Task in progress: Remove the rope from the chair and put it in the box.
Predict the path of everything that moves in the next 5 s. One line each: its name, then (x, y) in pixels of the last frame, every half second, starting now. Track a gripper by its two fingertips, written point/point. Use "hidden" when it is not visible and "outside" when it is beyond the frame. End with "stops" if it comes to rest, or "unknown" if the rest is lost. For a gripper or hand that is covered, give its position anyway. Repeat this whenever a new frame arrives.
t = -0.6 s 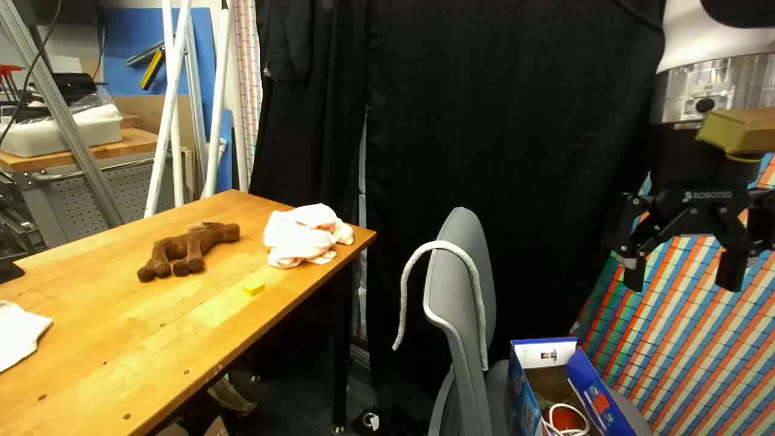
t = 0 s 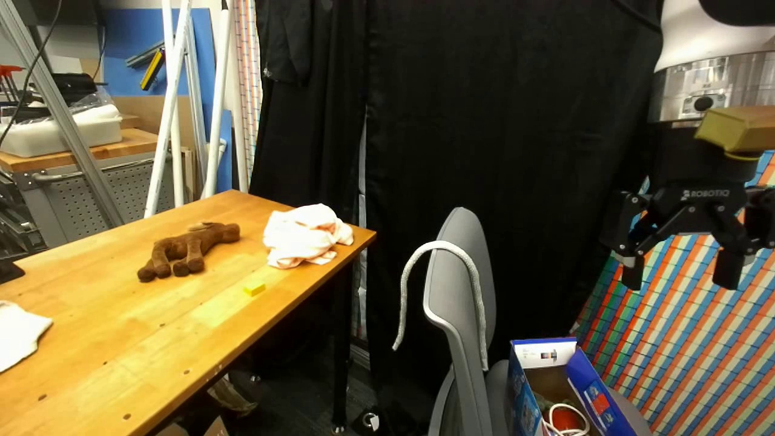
white rope: (444, 291) (444, 291) (444, 291) (444, 291) (444, 291) (444, 291) (444, 292) (448, 294) (444, 266) (480, 210) (550, 175)
gripper: (722, 284)/(635, 286) (620, 251)/(561, 271) (506, 226)/(468, 250) (484, 214)/(453, 235) (494, 223)/(465, 245) (479, 238)/(452, 258) (451, 247)/(432, 259) (444, 249)/(440, 251) (441, 233)/(438, 234) (480, 131)/(475, 132) (561, 80)/(553, 83)

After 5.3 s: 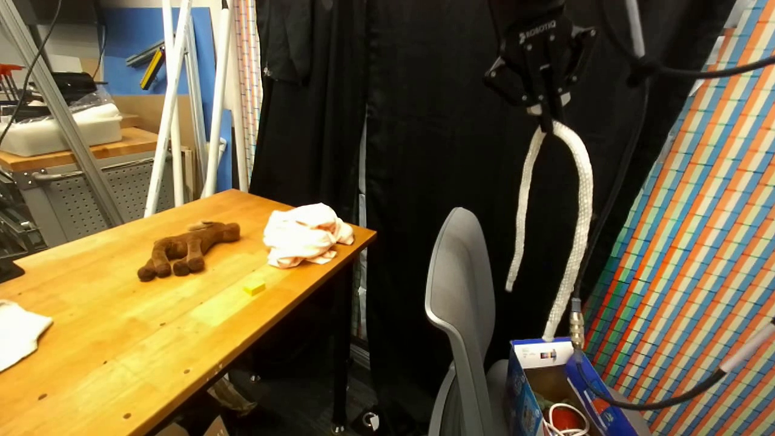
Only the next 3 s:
white rope: (556, 213) (551, 286) (582, 323) (611, 355) (590, 346) (565, 367) (546, 402)
gripper: (560, 124)/(552, 128) (560, 199)/(553, 202) (588, 251)/(580, 253) (615, 274)/(608, 276) (599, 283)/(592, 284) (596, 281)/(577, 281) (597, 282)/(577, 282)

